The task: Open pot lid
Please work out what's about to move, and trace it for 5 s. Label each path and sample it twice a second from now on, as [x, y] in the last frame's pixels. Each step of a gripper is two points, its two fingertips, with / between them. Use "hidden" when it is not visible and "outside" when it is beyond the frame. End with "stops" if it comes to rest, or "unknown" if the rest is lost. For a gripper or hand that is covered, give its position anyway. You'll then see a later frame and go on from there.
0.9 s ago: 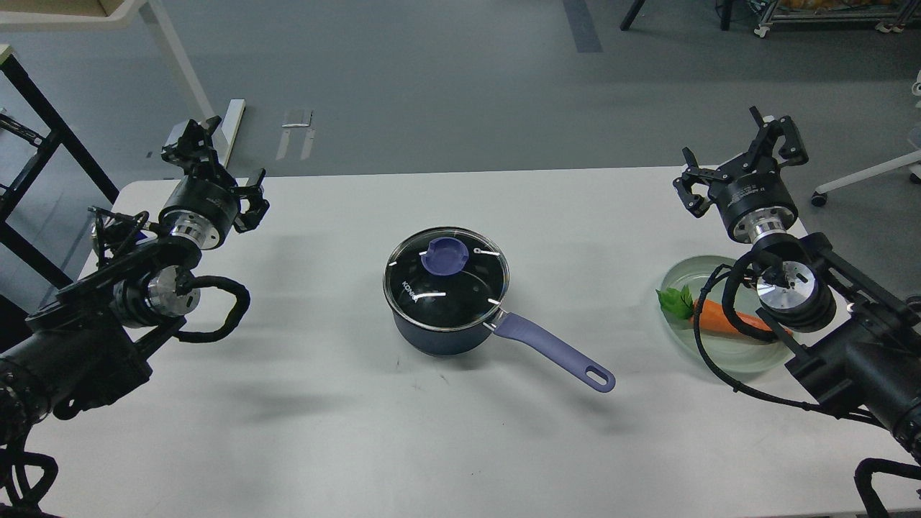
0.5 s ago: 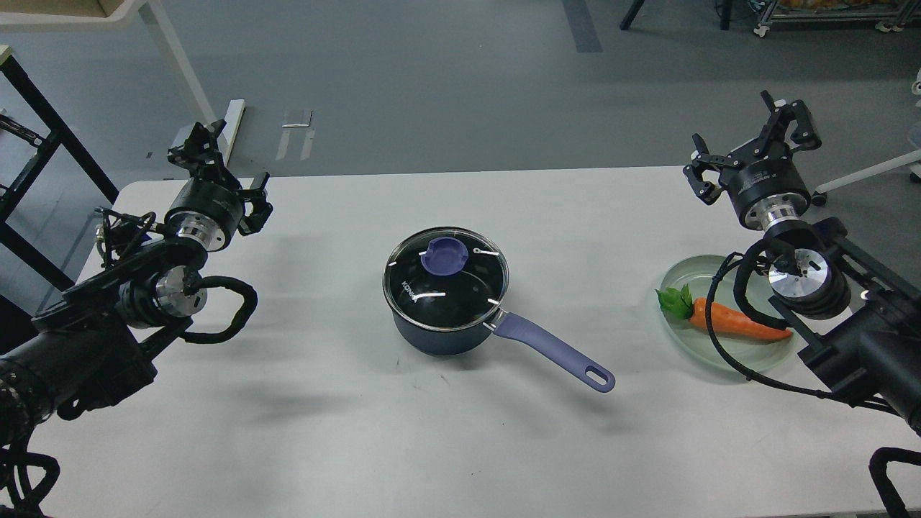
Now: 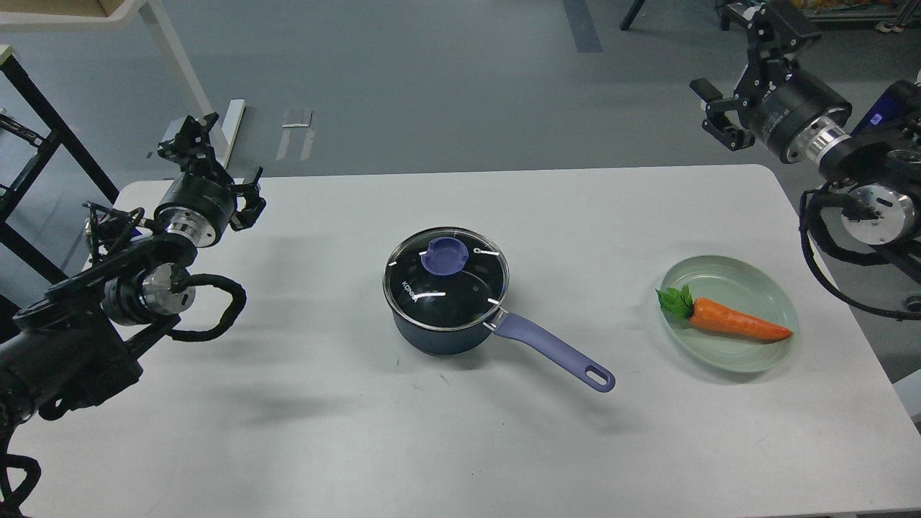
glass lid with purple knob: [446, 278] [446, 278] [446, 278] [446, 278] [446, 278] [446, 278] [447, 277] [448, 276] [447, 277] [430, 275] [387, 262]
robot's left gripper: [209, 117]/[251, 165] [186, 117]/[229, 167] [170, 107]/[215, 158] [157, 103]/[204, 154] [151, 105]/[197, 157] [251, 79]/[274, 137] [483, 202]/[447, 176] [476, 259]/[441, 216] [468, 272]/[439, 234] [464, 270]/[450, 250] [467, 267]/[453, 247]
robot's right gripper: [731, 8]/[696, 77] [565, 111]/[600, 136] [518, 304]/[562, 277] [535, 365]/[563, 335] [537, 363]/[554, 345] [542, 361]/[552, 351] stops

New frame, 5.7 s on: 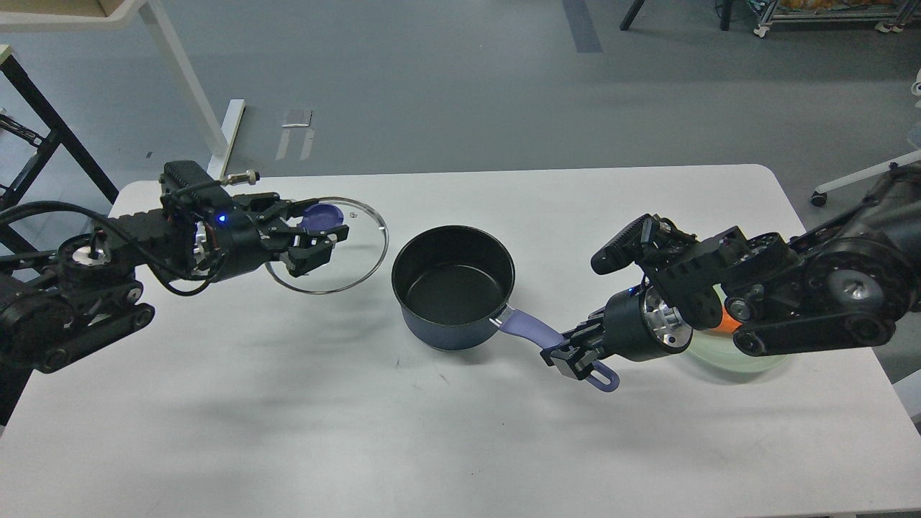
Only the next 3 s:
glass lid with purple knob: [327, 245] [251, 290] [255, 302] stops
robot's left gripper: [348, 222]/[330, 206] [264, 271]/[245, 258] [267, 294]/[231, 270] [261, 244]/[216, 231] [232, 98]/[211, 135] [218, 61]/[242, 117] [223, 105]/[265, 155]
robot's right gripper: [547, 356]/[557, 346] [549, 355]/[559, 345] [543, 362]/[566, 339] [532, 337]/[572, 304] [580, 35]/[620, 58] outside/[699, 25] [756, 4]/[696, 60]

